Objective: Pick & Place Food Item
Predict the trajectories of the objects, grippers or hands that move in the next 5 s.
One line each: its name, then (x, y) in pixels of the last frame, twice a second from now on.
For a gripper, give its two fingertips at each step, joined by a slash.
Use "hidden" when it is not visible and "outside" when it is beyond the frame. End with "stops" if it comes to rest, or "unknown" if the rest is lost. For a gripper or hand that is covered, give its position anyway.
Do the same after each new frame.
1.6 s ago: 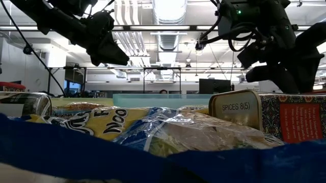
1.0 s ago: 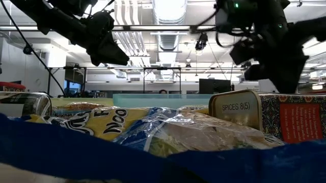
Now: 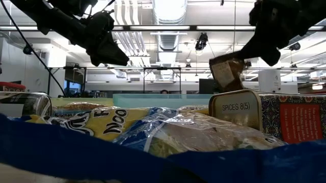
brown food pouch: (227, 73) (235, 75) (243, 77) (244, 83) (243, 88) hidden hidden hidden hidden hidden hidden
robot's right gripper: (237, 58)/(237, 58) (238, 47)/(238, 47) (248, 61)/(248, 61) (250, 74)/(250, 74) (245, 81)/(245, 81) (239, 86)/(239, 86) (239, 89)/(239, 89) (239, 88)/(239, 88) (239, 91)/(239, 91) stops

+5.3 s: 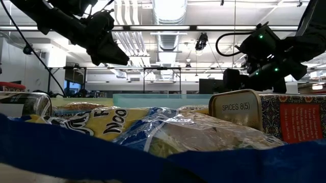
robot's left gripper: (127, 64)/(129, 60) (127, 64)/(128, 60) (127, 64)/(128, 60) (127, 64)/(128, 60) (127, 64)/(128, 60) (131, 57)/(132, 52) stops
robot's right gripper: (238, 92)/(238, 92) (236, 93)/(237, 94) (226, 88)/(236, 89) (216, 75)/(227, 76) (212, 66)/(219, 66) (248, 64)/(246, 67) outside/(322, 66) outside outside outside outside

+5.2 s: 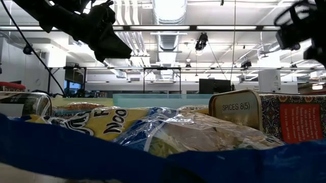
yellow ramen packet: hidden (316, 78) (288, 70) (264, 55) (242, 38) (228, 29) (224, 32) (216, 30) (209, 28) (195, 27) (191, 26)
robot's left gripper: (131, 57)/(131, 52) (131, 57)/(131, 52) (134, 51)/(135, 45) (136, 45)/(137, 39) (139, 27)/(138, 19) (149, 23)/(149, 15) (171, 34)/(181, 18) (183, 32)/(200, 21) (186, 28)/(205, 15) (186, 28)/(206, 14) (187, 33)/(201, 22)
robot's right gripper: outside (310, 66)/(310, 66) (270, 47)/(270, 47) (246, 24)/(246, 24) outside outside outside outside outside outside outside

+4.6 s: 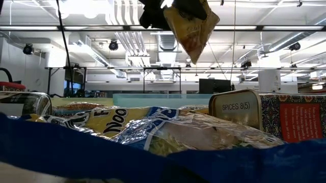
yellow ramen packet: (192, 26) (190, 25) (189, 25) (188, 25) (184, 25) (167, 22) (142, 29) (120, 56) (109, 72) (112, 81) (113, 89)
robot's left gripper: (185, 30)/(204, 17) (188, 32)/(200, 23) (190, 31)/(197, 25) (188, 32)/(195, 27) (185, 29)/(191, 25) (170, 31)/(176, 27) (137, 30)/(142, 28) (111, 61)/(115, 61) (105, 80)/(111, 80) (107, 86)/(113, 86) (102, 95)/(108, 96)
robot's right gripper: outside outside outside outside outside outside outside (226, 26)/(234, 31) (240, 47)/(246, 51) (238, 54)/(243, 59) (237, 50)/(241, 55)

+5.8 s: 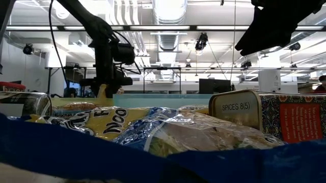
robot's left gripper: (103, 107)/(109, 108) (103, 108)/(110, 108) (101, 108)/(111, 109) (101, 108)/(111, 109) (100, 101)/(109, 101) (100, 77)/(109, 74) (99, 67)/(103, 63) (65, 72)/(56, 66) (50, 65)/(39, 60) (1, 67)/outside outside
robot's right gripper: (236, 50)/(241, 55) (236, 49)/(240, 54) (236, 49)/(240, 54) (236, 49)/(240, 54) (236, 49)/(241, 55) (236, 49)/(240, 55) (236, 49)/(241, 55) (236, 49)/(241, 55) (237, 49)/(241, 56) (237, 49)/(241, 55) (233, 36)/(232, 45)

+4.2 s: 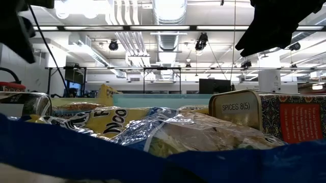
cylindrical food can: (19, 108) (19, 108) (19, 108) (19, 108) (19, 108) (21, 108) (29, 102) (44, 87) (122, 28) (143, 16) (147, 13)
robot's left gripper: (34, 62)/(28, 51) (1, 69)/outside outside (15, 93)/outside (19, 112)/outside (13, 129)/outside (10, 130)/outside (46, 112)/(36, 96) (125, 55)/(127, 20) (147, 41)/(150, 7) (151, 36)/(154, 0)
robot's right gripper: (237, 49)/(241, 56) (237, 48)/(240, 55) (233, 34)/(232, 44) (233, 34)/(232, 44) (233, 34)/(232, 44) (233, 27)/(229, 38) (234, 26)/(229, 36) (231, 14)/(218, 16) outside outside outside

